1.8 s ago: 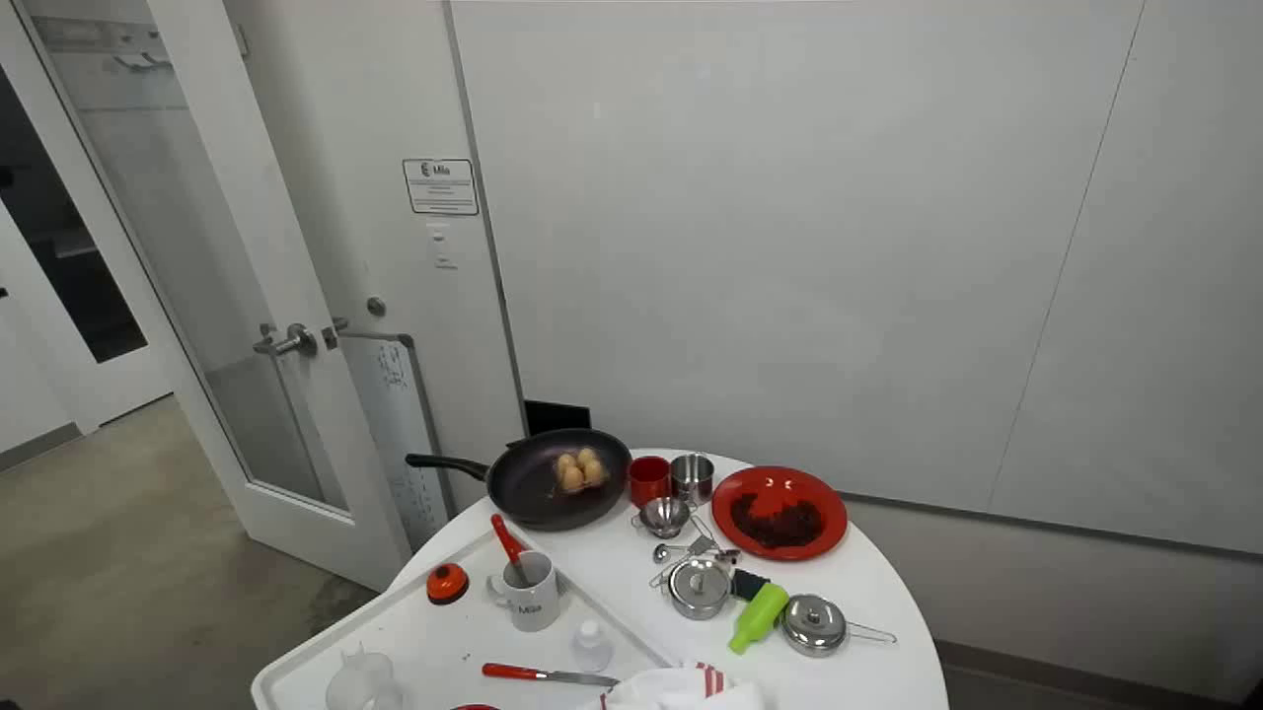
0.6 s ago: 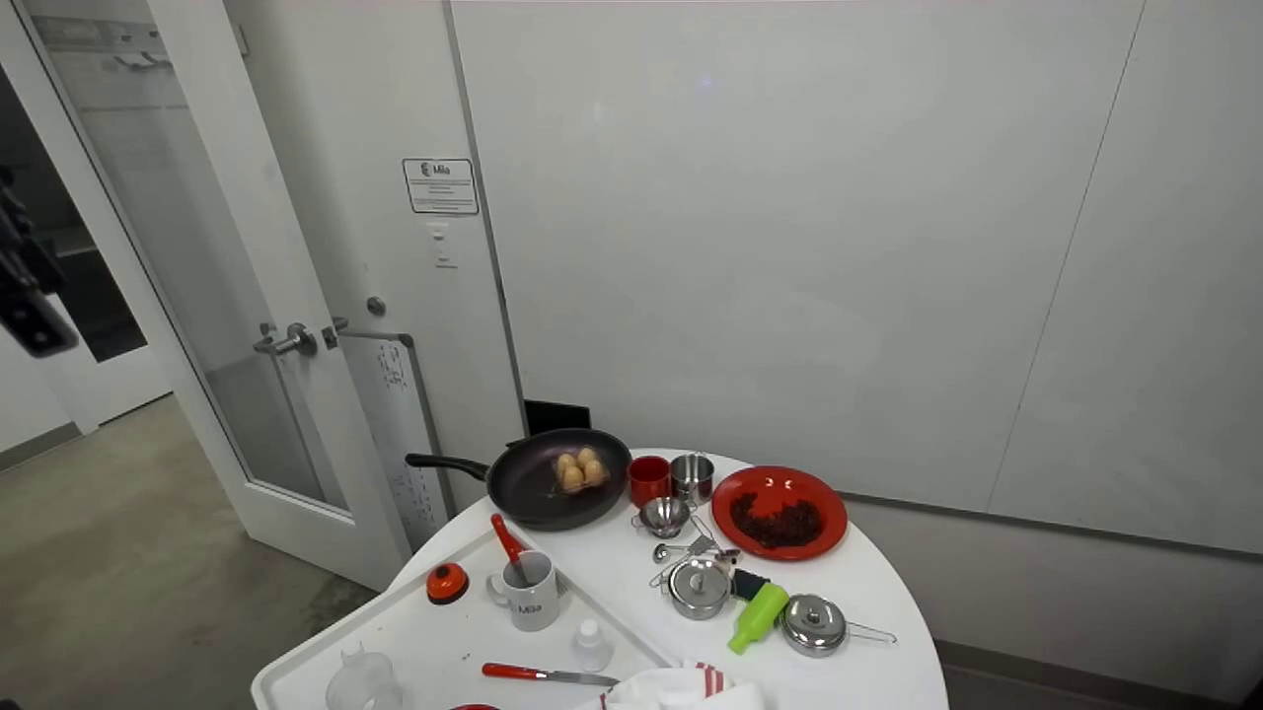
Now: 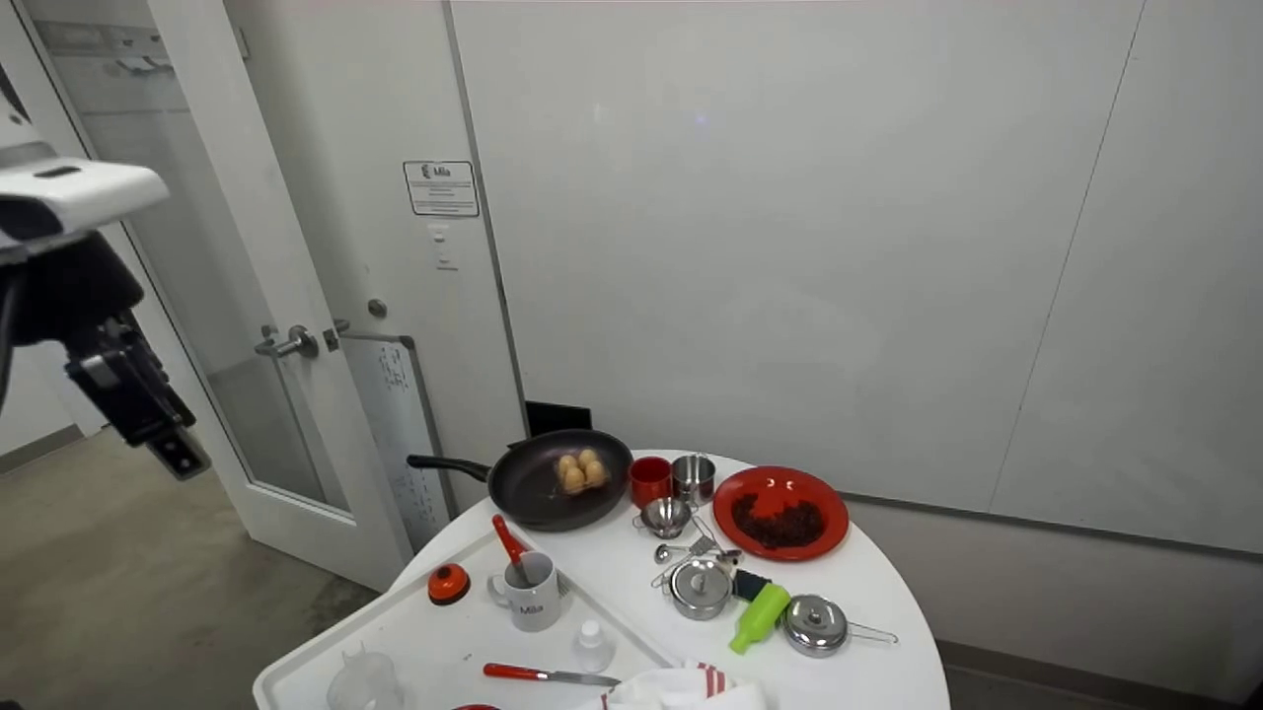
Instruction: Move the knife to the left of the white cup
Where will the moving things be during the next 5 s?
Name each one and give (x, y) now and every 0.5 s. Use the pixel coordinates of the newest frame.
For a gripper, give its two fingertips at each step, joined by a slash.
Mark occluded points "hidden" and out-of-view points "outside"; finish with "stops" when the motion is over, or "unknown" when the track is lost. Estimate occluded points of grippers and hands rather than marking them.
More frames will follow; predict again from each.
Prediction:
gripper: (206, 471)/(197, 427) (243, 498)/(231, 458) (259, 587)/(247, 539) (388, 607)/(374, 570) (451, 627)/(443, 597) (454, 633)/(451, 596) (488, 666)/(498, 616) (521, 696)/(537, 645) (517, 682)/(525, 632) (504, 665)/(505, 614) (516, 685)/(514, 631)

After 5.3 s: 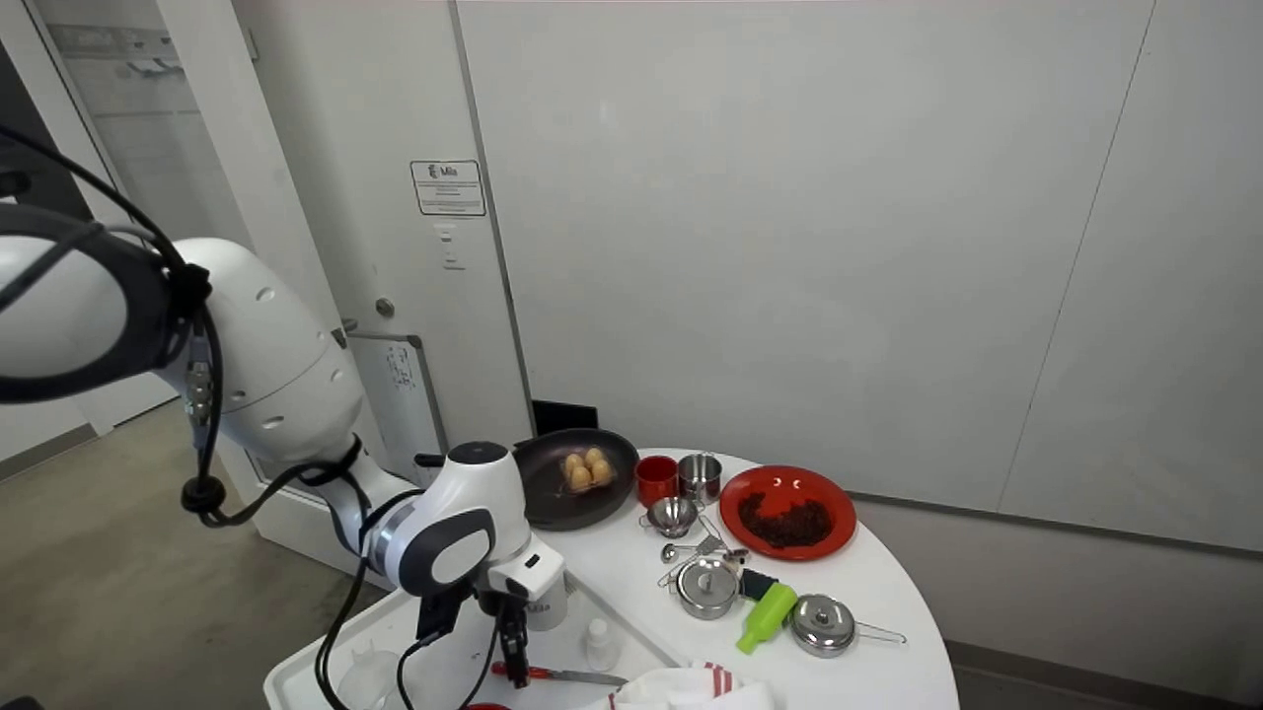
red-handled knife: (556, 674) (556, 674) (559, 667) (562, 659) (565, 649) (569, 619) (565, 603) (538, 591) (506, 564) (477, 532) (453, 522)
small white bottle: (600, 645) (600, 645) (598, 633) (596, 620) (594, 609) stops
gripper: (522, 687)/(519, 636) (519, 683)/(513, 639) (529, 692)/(524, 663) (535, 688)/(534, 676) (543, 671)/(541, 659) (550, 637)/(549, 624) (544, 628)/(544, 614) (523, 619)/(522, 607) (485, 590)/(483, 580) (462, 557)/(458, 550) (444, 536)/(438, 532)

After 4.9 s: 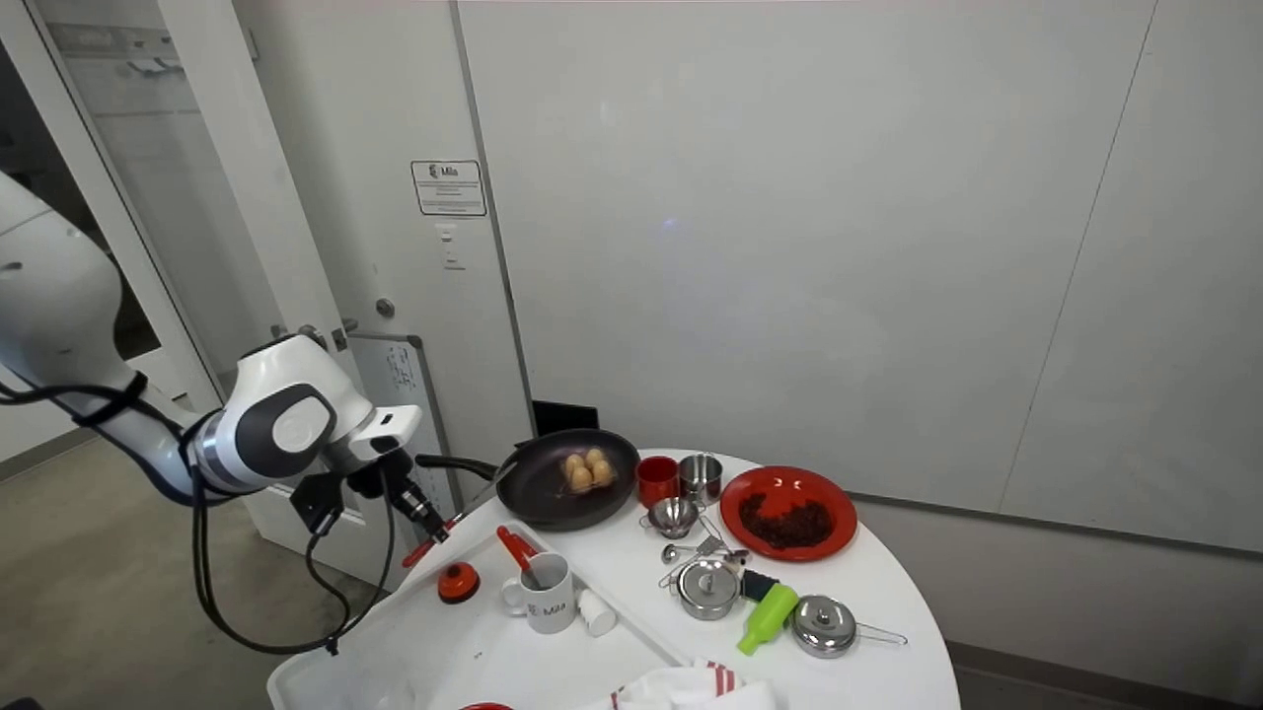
red-handled knife: (458, 519) (441, 530) (446, 556) (452, 593) (453, 600) (453, 605) (454, 609) (452, 618) stops
gripper: (449, 538)/(444, 533) (434, 544)/(428, 540) (433, 576)/(426, 571) (444, 610)/(438, 604) (444, 620)/(438, 614) (447, 623)/(441, 617) (443, 626)/(437, 620) (450, 631)/(434, 613) (480, 608)/(459, 585) (489, 590)/(468, 564) (523, 599)/(499, 574)

